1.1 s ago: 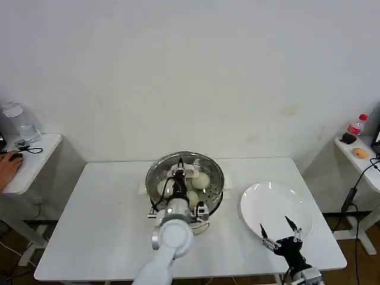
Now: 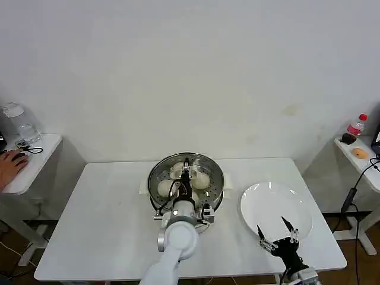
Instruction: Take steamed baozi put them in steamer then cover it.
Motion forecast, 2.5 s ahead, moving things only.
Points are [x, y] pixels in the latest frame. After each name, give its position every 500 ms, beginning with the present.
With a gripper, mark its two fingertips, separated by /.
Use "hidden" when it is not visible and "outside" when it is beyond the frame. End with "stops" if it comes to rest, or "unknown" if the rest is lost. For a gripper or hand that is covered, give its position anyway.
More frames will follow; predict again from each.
robot's left gripper: [191, 156]/[192, 171] [188, 158]/[191, 173] [169, 161]/[177, 177] [111, 190]/[135, 200] [83, 228]/[111, 227] [81, 239]/[108, 236]
robot's right gripper: [259, 223]/[280, 216] [258, 224]/[279, 217] [260, 225]/[281, 218] [258, 226]/[278, 218] [252, 230]/[273, 222] [251, 232]/[272, 224]

